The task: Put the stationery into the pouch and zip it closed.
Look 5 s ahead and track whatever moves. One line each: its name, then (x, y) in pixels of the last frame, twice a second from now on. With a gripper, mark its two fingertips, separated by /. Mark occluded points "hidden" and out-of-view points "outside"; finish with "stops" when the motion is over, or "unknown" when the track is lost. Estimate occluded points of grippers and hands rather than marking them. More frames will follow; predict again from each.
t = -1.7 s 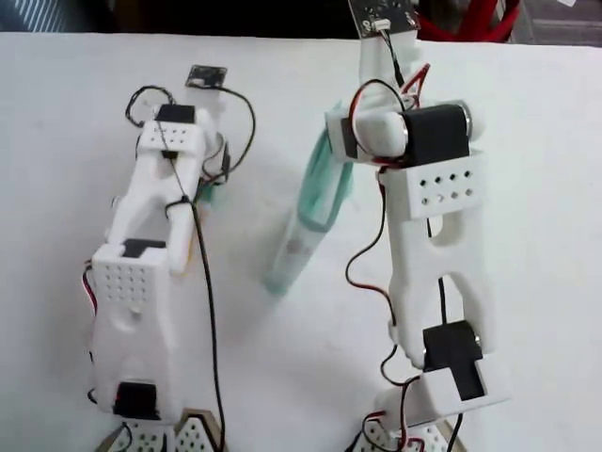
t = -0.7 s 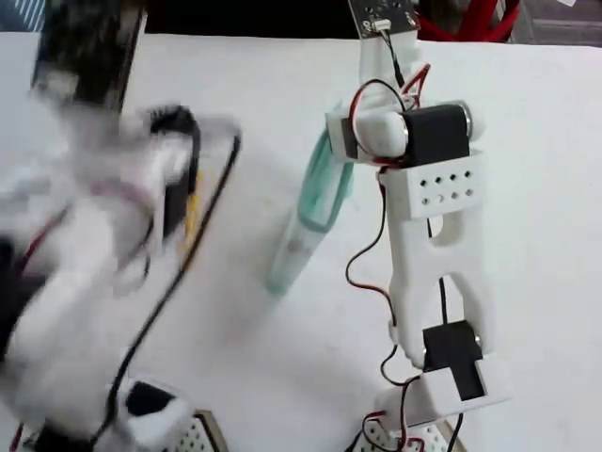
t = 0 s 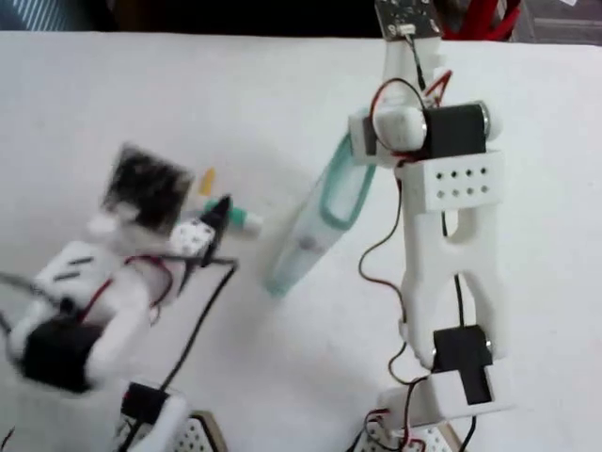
translucent teal zipper pouch: (321, 210) (321, 210) (321, 210) (321, 210) (321, 210) (321, 210) (321, 210) (321, 210) (323, 210) (326, 209) (334, 209)
green and white glue stick: (226, 215) (227, 215) (229, 215) (230, 216) (227, 217) (226, 203) (216, 180) hidden (273, 135) (323, 145) (339, 149)
left gripper: (189, 190)/(229, 196) (200, 193)/(227, 211) (210, 195)/(225, 226) (221, 198)/(223, 241) (218, 200)/(220, 241) (216, 194)/(216, 215) (205, 163)/(206, 187) (214, 136)/(234, 158) (265, 133)/(304, 141) (317, 143)/(352, 146) (334, 138)/(369, 141)
right gripper: (366, 155)/(374, 155) (366, 155)/(374, 155) (366, 155)/(374, 155) (366, 155)/(374, 155) (366, 155)/(374, 155) (366, 155)/(374, 155) (366, 155)/(374, 155) (366, 155)/(374, 155) (369, 155)/(377, 155) (373, 153)/(382, 153) (382, 152)/(390, 152)

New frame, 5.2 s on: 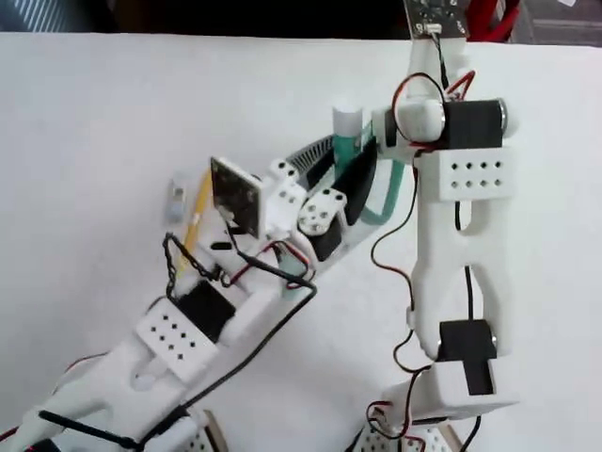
translucent teal zipper pouch: (340, 209) (325, 207) (319, 206) (326, 207) (332, 208) (320, 202) (306, 195) (310, 194) (312, 194) (317, 195) (321, 195)
green and white glue stick: (347, 149) (327, 154) (312, 153) (305, 144) (299, 134) (231, 135) (279, 156) (287, 149) (300, 159) (320, 191) (325, 190)
left gripper: (342, 134)/(375, 137) (322, 137)/(361, 140) (307, 137)/(349, 139) (300, 132)/(341, 132) (293, 126)/(332, 126) (248, 121)/(272, 122) (281, 121)/(309, 123) (295, 118)/(321, 120) (295, 134)/(331, 138) (206, 112)/(259, 120) (188, 188)/(206, 192)
right gripper: (388, 151)/(396, 151) (366, 154)/(375, 153) (356, 154)/(365, 153) (363, 151)/(371, 150) (369, 148)/(378, 147) (347, 147)/(356, 146) (330, 144)/(339, 142) (339, 142)/(347, 140) (342, 141)/(351, 139) (340, 142)/(348, 140) (345, 140)/(354, 138)

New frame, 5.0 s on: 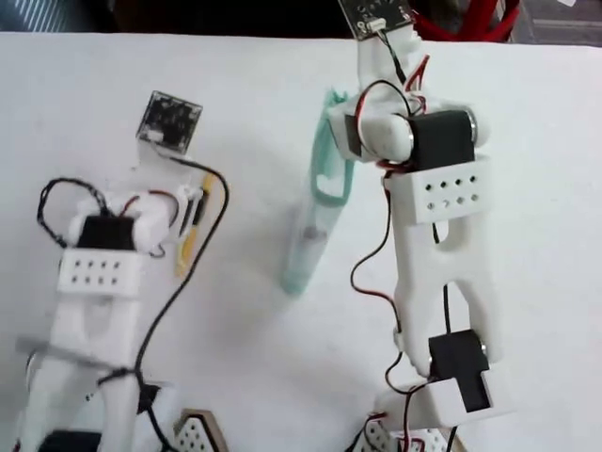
translucent teal zipper pouch: (321, 195) (324, 195) (327, 196) (329, 196) (329, 196) (330, 196) (330, 195) (332, 194) (335, 195) (340, 195) (335, 194)
green and white glue stick: (325, 190) (329, 192) (333, 195) (335, 196) (335, 196) (336, 196) hidden (339, 195) (340, 195) hidden hidden
yellow pen: (196, 222) (195, 222) (195, 221) (195, 205) (220, 141) (290, 147) (325, 145) (319, 139) (309, 130) (337, 118) (345, 118)
left gripper: (188, 188)/(206, 192) (191, 193)/(208, 198) (194, 198)/(210, 204) (193, 186)/(209, 191) (215, 126)/(233, 132) (281, 136)/(304, 143) (314, 135)/(339, 142) (307, 129)/(331, 134) (298, 121)/(322, 126) (327, 109)/(348, 115) (337, 105)/(356, 112)
right gripper: (345, 140)/(354, 138) (350, 140)/(358, 138) (354, 140)/(362, 138) (357, 139)/(365, 138) (357, 139)/(365, 138) (357, 140)/(366, 139) (363, 139)/(371, 138) (366, 137)/(375, 137) (367, 137)/(375, 137) (376, 136)/(384, 136) (376, 135)/(384, 135)

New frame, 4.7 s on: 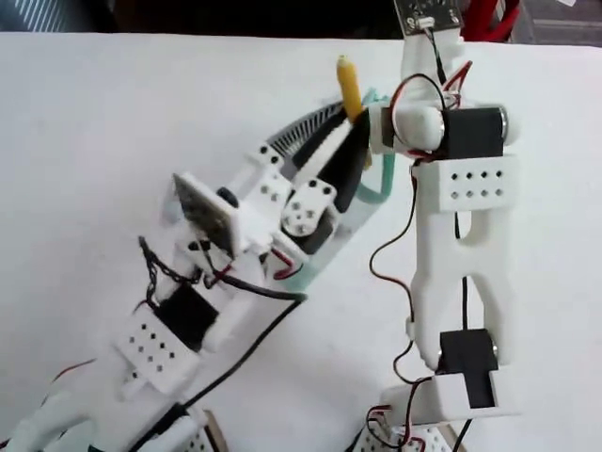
translucent teal zipper pouch: (343, 195) (329, 194) (315, 192) (305, 191) (314, 192) (322, 192) stops
yellow pen: (357, 113) (338, 121) (320, 130) (305, 137) hidden hidden hidden hidden hidden hidden hidden
light blue eraser: (176, 199) (176, 199) (176, 199) (176, 199) (176, 199) (176, 199) (176, 199) hidden hidden (213, 122) (300, 129)
left gripper: (347, 103)/(367, 109) (330, 107)/(348, 114) (312, 111)/(330, 118) (287, 121)/(305, 127) (232, 152)/(252, 156) (177, 182)/(199, 185) (163, 186)/(193, 193) (164, 192)/(186, 198) (166, 178)/(184, 184) (201, 127)/(229, 133) (287, 125)/(322, 136)
right gripper: (382, 136)/(390, 136) (372, 135)/(381, 135) (362, 135)/(371, 134) (355, 134)/(363, 133) stops

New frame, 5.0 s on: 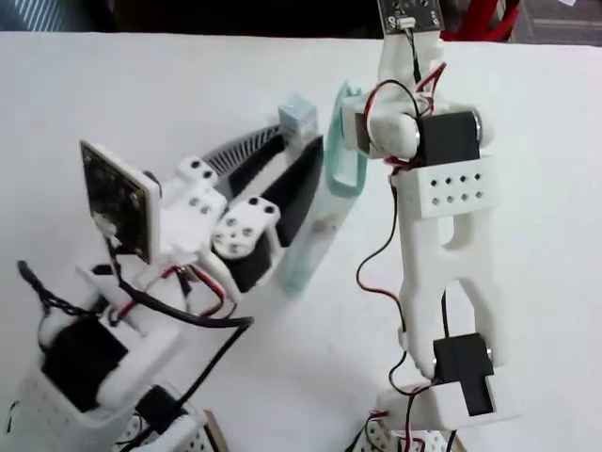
green and white glue stick: (336, 188) (336, 191) (336, 194) (337, 197) (326, 198) (326, 200) hidden hidden (327, 199) (327, 199) hidden
light blue eraser: (300, 129) (305, 136) (309, 142) (314, 149) (298, 139) (309, 136) (326, 132) hidden (331, 185) (330, 185) hidden
left gripper: (287, 125)/(322, 136) (293, 133)/(326, 141) (299, 140)/(330, 147) (305, 148)/(334, 153) (290, 140)/(321, 142) (301, 137)/(328, 139) (316, 129)/(341, 134) (309, 127)/(334, 134) (289, 146)/(322, 156) (299, 206)/(341, 233) (293, 201)/(332, 220)
right gripper: (357, 133)/(365, 133) (356, 136)/(365, 136) (356, 138)/(364, 138) (356, 141)/(364, 141) (348, 144)/(356, 143) (349, 146)/(357, 145) (351, 146)/(359, 145) (348, 144)/(357, 143) (349, 142)/(357, 141) (350, 141)/(359, 139) (355, 133)/(364, 130)

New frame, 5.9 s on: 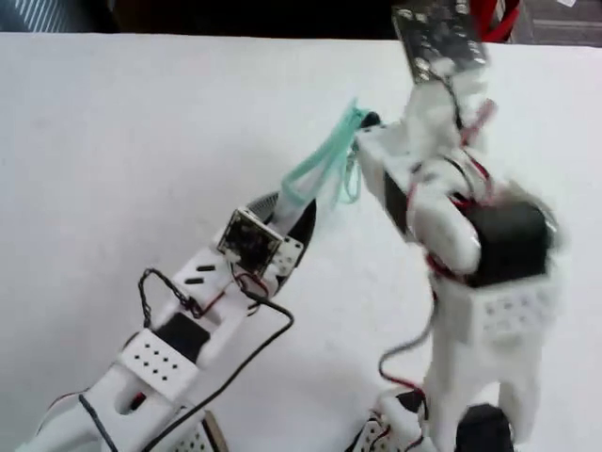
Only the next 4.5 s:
translucent teal zipper pouch: (309, 198) (300, 197) (292, 196) (287, 196) (295, 201) (296, 202) (299, 204) (301, 205) stops
left gripper: (283, 192)/(314, 198) (275, 193)/(304, 196) (266, 194)/(295, 194) (262, 196)/(289, 194) (273, 200)/(297, 200) (274, 202)/(299, 202) (277, 203)/(301, 204) stops
right gripper: (363, 120)/(374, 114) (355, 133)/(372, 128) (346, 146)/(370, 142) (337, 154)/(366, 150) (328, 145)/(360, 141) (333, 139)/(361, 137) (339, 136)/(363, 134) (344, 133)/(364, 132) (346, 132)/(366, 127) (343, 134)/(368, 122)

